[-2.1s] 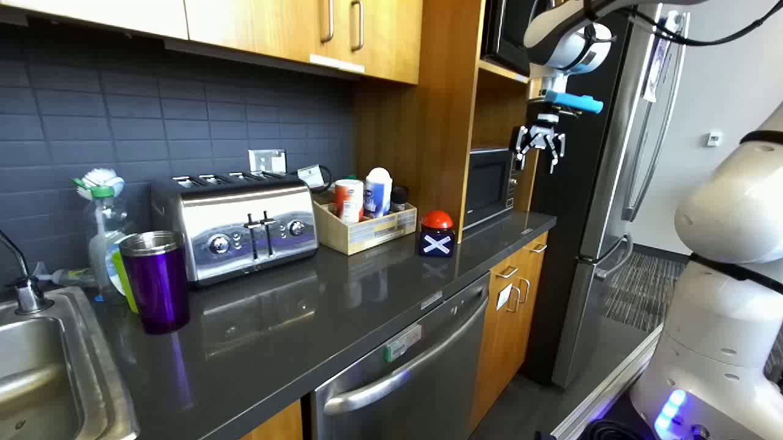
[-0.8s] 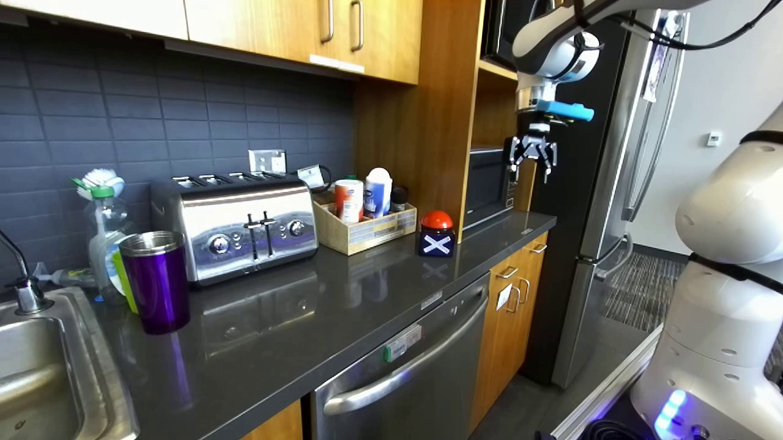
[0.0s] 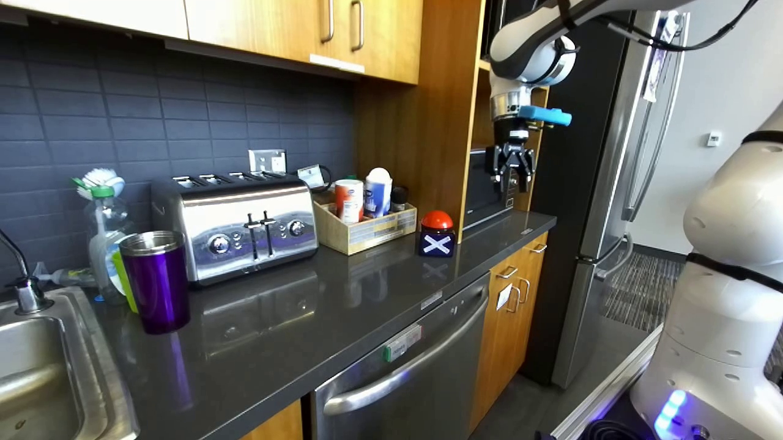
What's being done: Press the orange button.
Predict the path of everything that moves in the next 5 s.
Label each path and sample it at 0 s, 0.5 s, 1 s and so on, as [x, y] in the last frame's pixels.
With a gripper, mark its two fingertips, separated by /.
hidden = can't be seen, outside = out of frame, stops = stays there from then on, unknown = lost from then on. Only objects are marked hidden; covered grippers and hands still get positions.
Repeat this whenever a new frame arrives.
gripper: [523, 193]/[500, 193] [504, 198]/[484, 200] [482, 193]/[464, 195] [463, 183]/[448, 185] [448, 185]/[440, 186] [445, 186]/[445, 186] [445, 188]/[445, 189] [441, 191]/[441, 191] [441, 199]/[441, 199] [437, 207]/[437, 207] [434, 210]/[434, 210]

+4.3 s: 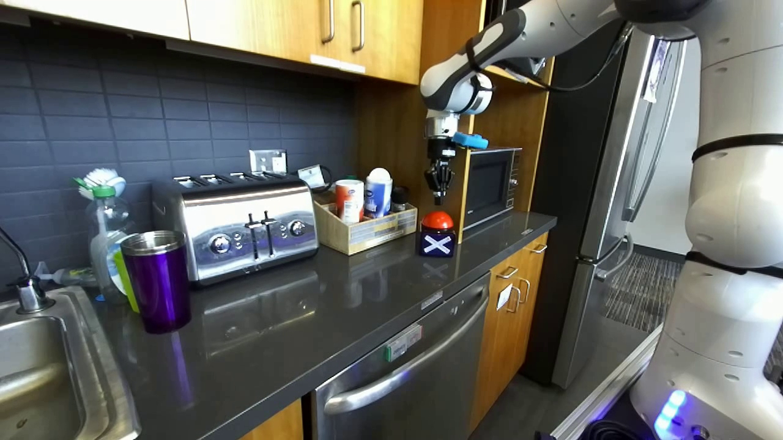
gripper: [440, 205]/[440, 205] [434, 210]/[434, 210] [434, 210]/[434, 210] [435, 208]/[435, 208] [436, 199]/[436, 199] [441, 200]/[441, 200] [443, 204]/[443, 204] [447, 215]/[447, 215] [448, 221]/[448, 221] [447, 209]/[447, 209] [444, 207]/[444, 207]

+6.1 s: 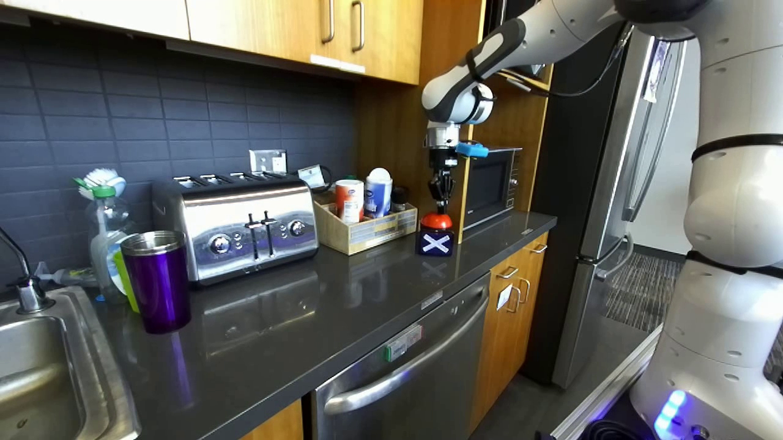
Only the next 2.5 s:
gripper: [443, 214]/[443, 214] [442, 213]/[442, 213] [440, 204]/[440, 204] [446, 194]/[446, 194] [477, 197]/[477, 197] [525, 200]/[524, 200]

